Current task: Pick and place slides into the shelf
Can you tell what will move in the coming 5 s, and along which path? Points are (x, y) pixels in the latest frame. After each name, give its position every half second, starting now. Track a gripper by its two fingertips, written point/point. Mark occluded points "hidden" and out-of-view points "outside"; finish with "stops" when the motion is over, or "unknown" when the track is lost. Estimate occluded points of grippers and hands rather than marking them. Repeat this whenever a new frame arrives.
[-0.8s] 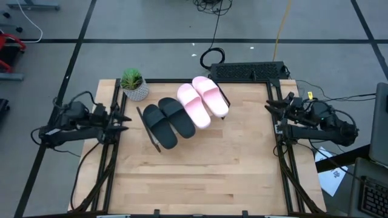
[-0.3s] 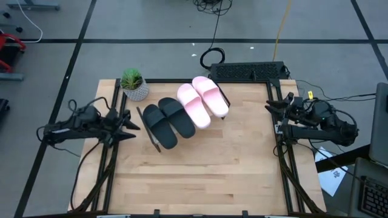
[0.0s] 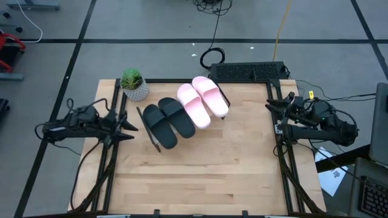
robot's left gripper: (139, 131)/(135, 138) (134, 130)/(131, 137) (142, 143)/(137, 149) (142, 154)/(137, 160) (141, 153)/(137, 160) (141, 152)/(137, 159) (141, 152)/(137, 159) (142, 149)/(138, 157) (142, 148)/(139, 156) (141, 153)/(137, 161) (141, 154)/(136, 162)
robot's right gripper: (265, 105)/(267, 101) (265, 105)/(267, 101) (265, 105)/(267, 101) (265, 105)/(267, 101) (264, 107)/(265, 103) (250, 117)/(251, 113) (245, 126)/(245, 122) (242, 126)/(242, 123) (240, 126)/(241, 122) stops

